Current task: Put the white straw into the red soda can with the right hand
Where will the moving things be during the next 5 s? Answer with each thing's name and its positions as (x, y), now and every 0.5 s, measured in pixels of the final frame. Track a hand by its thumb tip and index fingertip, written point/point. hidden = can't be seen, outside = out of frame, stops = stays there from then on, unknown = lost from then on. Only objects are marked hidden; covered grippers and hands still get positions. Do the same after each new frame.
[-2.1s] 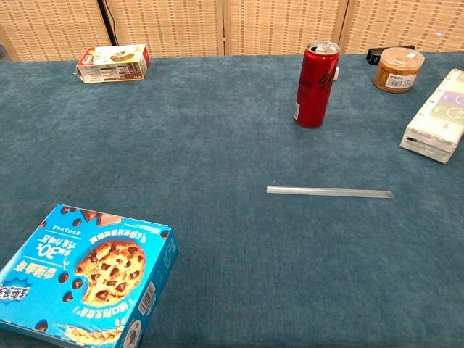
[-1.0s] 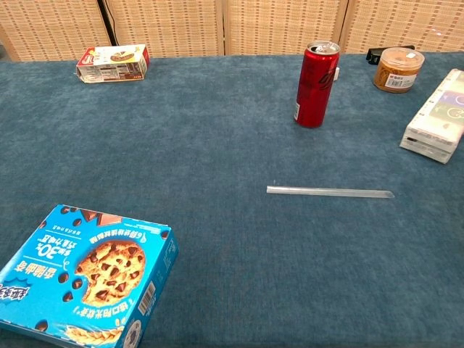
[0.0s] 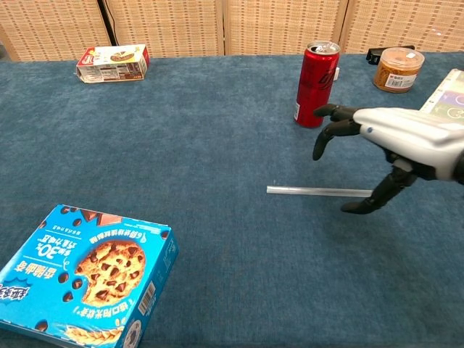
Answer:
translucent white straw: (330, 192) (330, 192) (330, 192) (330, 192) (330, 192) (330, 192) (329, 186) (327, 171) (328, 122) (329, 55) (333, 2)
right robot hand: (344, 209)/(316, 157) (316, 209)/(294, 167) (302, 203)/(286, 175) (298, 200)/(286, 180) (297, 198)/(286, 182) (296, 197)/(289, 185) (298, 195)/(291, 186) (300, 183)/(292, 173) (305, 124)/(298, 112) outside outside

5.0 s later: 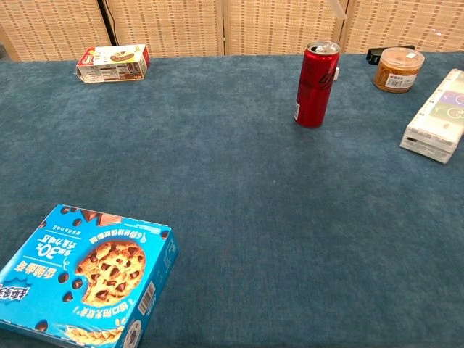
translucent white straw: (333, 2) (311, 1) hidden (288, 2) (300, 3) (309, 4) (318, 5) (322, 6) stops

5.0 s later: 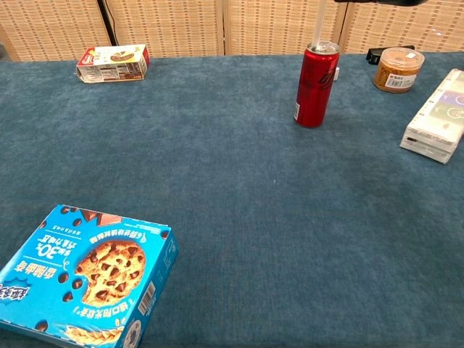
translucent white straw: (322, 8) (322, 9) (323, 14) (322, 25) (320, 38) (322, 48) (316, 57) (315, 63) (312, 68) stops
right robot hand: outside outside (330, 0)/(324, 0) (327, 0)/(321, 0) (326, 11)/(318, 8) (328, 27)/(318, 24) (322, 38)/(312, 34) (318, 41)/(303, 36) (323, 36)/(318, 13) (351, 34)/(355, 0) outside

